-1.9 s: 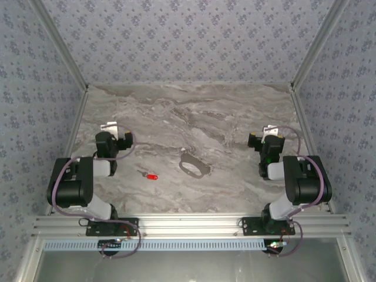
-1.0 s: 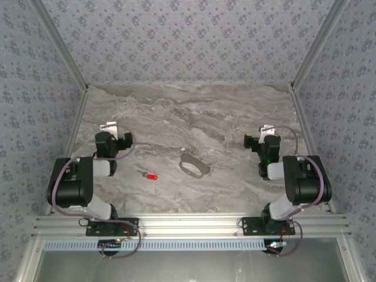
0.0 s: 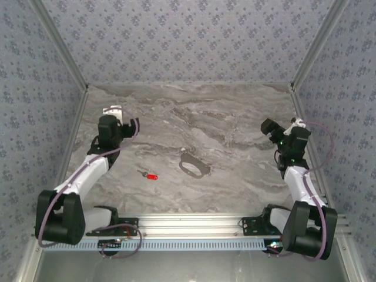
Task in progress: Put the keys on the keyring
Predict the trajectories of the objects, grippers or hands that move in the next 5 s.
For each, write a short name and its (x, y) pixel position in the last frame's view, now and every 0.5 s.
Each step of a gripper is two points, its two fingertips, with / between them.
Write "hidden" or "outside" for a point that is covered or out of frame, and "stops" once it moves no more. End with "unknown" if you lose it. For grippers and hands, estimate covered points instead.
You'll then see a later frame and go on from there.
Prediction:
robot's left gripper: (112, 120)/(133, 119) (128, 134)/(149, 131) (132, 142)/(152, 138) (138, 144)/(158, 140) (141, 146)/(160, 142) stops
robot's right gripper: (267, 121)/(282, 131) (234, 142)/(247, 147) (217, 168)/(231, 168) (215, 170)/(228, 169) (212, 177)/(221, 175) (207, 174)/(214, 172) (206, 173)/(213, 171) (204, 173)/(211, 171) (205, 175)/(211, 173) (206, 173)/(212, 172) (207, 172)/(212, 170)

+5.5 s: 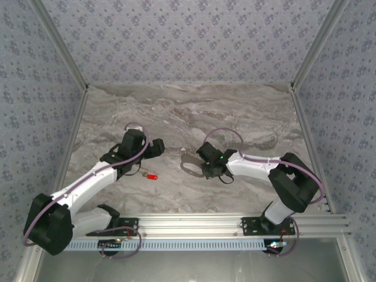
metal key holder with rings: (196, 164) (197, 164) (194, 164) (193, 165) (194, 165) (195, 165) (194, 163) (194, 157) (196, 147) (198, 137) (198, 132)
robot's left gripper: (142, 148)/(160, 144) (142, 148)/(160, 143) (142, 148)/(160, 143) (142, 148)/(161, 143) (142, 148)/(161, 143) (142, 148)/(161, 143) (142, 148)/(161, 143) (146, 138)/(164, 133) (160, 128)/(173, 128) (179, 117)/(185, 119) (191, 116)/(195, 119)
robot's right gripper: (209, 170)/(212, 169) (211, 169)/(212, 168) (208, 168)/(208, 168) (206, 171)/(208, 170) (206, 170)/(211, 169) (209, 169)/(210, 169) (207, 160)/(208, 160) (202, 146)/(203, 146) (202, 129)/(203, 129) (204, 116)/(204, 116) (203, 113)/(203, 113)

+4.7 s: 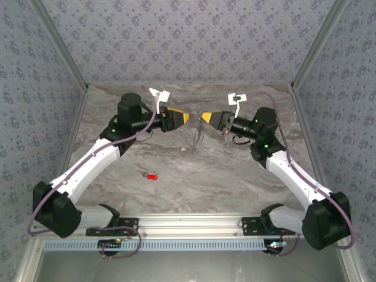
metal key holder with rings: (199, 133) (197, 132) (197, 129) (202, 131) (207, 133) (206, 134) (200, 137) (198, 135) (205, 132) stops
robot's left gripper: (184, 114)/(188, 116) (192, 116)/(196, 119) (194, 111)/(198, 114) (201, 113)/(203, 115) (203, 117)/(203, 117) (202, 118)/(202, 118) (202, 116)/(202, 116) stops
robot's right gripper: (204, 115)/(204, 115) (203, 112)/(203, 112) (203, 112)/(203, 112) (202, 113)/(202, 113) (204, 115)/(204, 115) (222, 113)/(222, 115) (217, 118)/(218, 119) (208, 113)/(208, 113) (207, 114)/(207, 114) stops

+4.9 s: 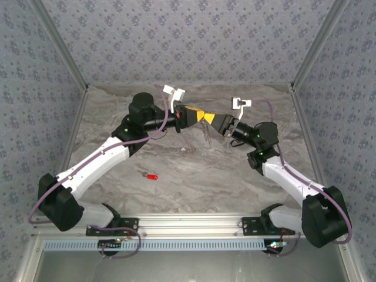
metal key holder with rings: (207, 133) (206, 131) (206, 120) (204, 120) (207, 122) (205, 126) (206, 126) (208, 125) (203, 126) (176, 131) (157, 124)
robot's left gripper: (203, 113)/(203, 113) (198, 107)/(204, 111) (186, 100)/(192, 102) (193, 102)/(197, 103) (198, 101)/(201, 102) (201, 101)/(204, 102) (202, 102)/(204, 103) (202, 105)/(204, 105) (202, 107)/(202, 107) (173, 110)/(173, 110) (140, 108)/(140, 108)
robot's right gripper: (205, 116)/(205, 116) (207, 113)/(207, 113) (213, 103)/(213, 103) (210, 105)/(210, 105) (209, 105)/(209, 105) (208, 106)/(208, 106) (208, 106)/(208, 106) (208, 106)/(208, 106) (207, 106)/(207, 106) (213, 121)/(214, 123) (191, 167)/(198, 167)

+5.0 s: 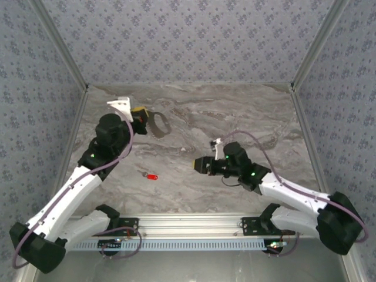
metal key holder with rings: (158, 124) (138, 119) (129, 117) (134, 116) (132, 112) (130, 112) (143, 118) (165, 130) (191, 139) (202, 142) (201, 142)
key with red tag: (149, 175) (149, 175) (149, 175) hidden hidden (155, 176) (173, 166) (201, 141) (209, 130) (207, 130) (205, 131)
robot's left gripper: (144, 108)/(144, 108) (127, 106)/(127, 106) (119, 100)/(119, 100) (118, 99)/(118, 99) (118, 97)/(118, 97) (119, 97)/(119, 97) (124, 98)/(124, 98) (162, 112)/(162, 112) (188, 123)/(188, 123) (198, 126)/(198, 126) (199, 127)/(199, 127)
robot's right gripper: (193, 164)/(199, 164) (166, 175)/(174, 173) (151, 177)/(158, 172) (145, 177)/(151, 173) (146, 174)/(149, 172) (145, 172)/(145, 172) (167, 161)/(168, 161) (203, 129)/(203, 129) (212, 121)/(213, 121) (206, 126)/(206, 126) (201, 128)/(201, 128)

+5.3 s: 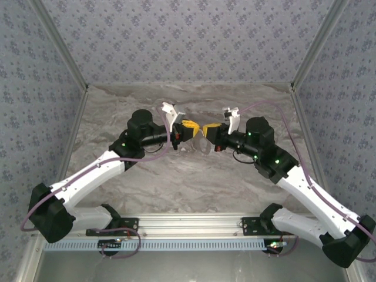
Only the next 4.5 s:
metal key holder with rings: (201, 142) (201, 143) (201, 144) (200, 143) (196, 143) (197, 141) (201, 137) (203, 134) (205, 136) (201, 133)
key with red tag: (204, 131) (203, 131) (203, 130) (205, 129) (202, 131) (202, 131) (203, 129) (205, 125) stops
robot's left gripper: (199, 127)/(199, 127) (199, 127)/(199, 127) (198, 127)/(198, 127) (199, 127)/(199, 127) (198, 124)/(198, 124) (198, 124)/(198, 124) (199, 121)/(199, 121) (201, 117)/(201, 117) (201, 115)/(201, 115) (186, 110)/(193, 118)
robot's right gripper: (204, 128)/(204, 128) (203, 125)/(203, 125) (203, 123)/(203, 123) (205, 125)/(205, 125) (199, 131)/(199, 131) (218, 126)/(222, 125) (211, 116)/(214, 114) (204, 118)/(205, 115) (204, 119)/(204, 119) (207, 123)/(207, 123)

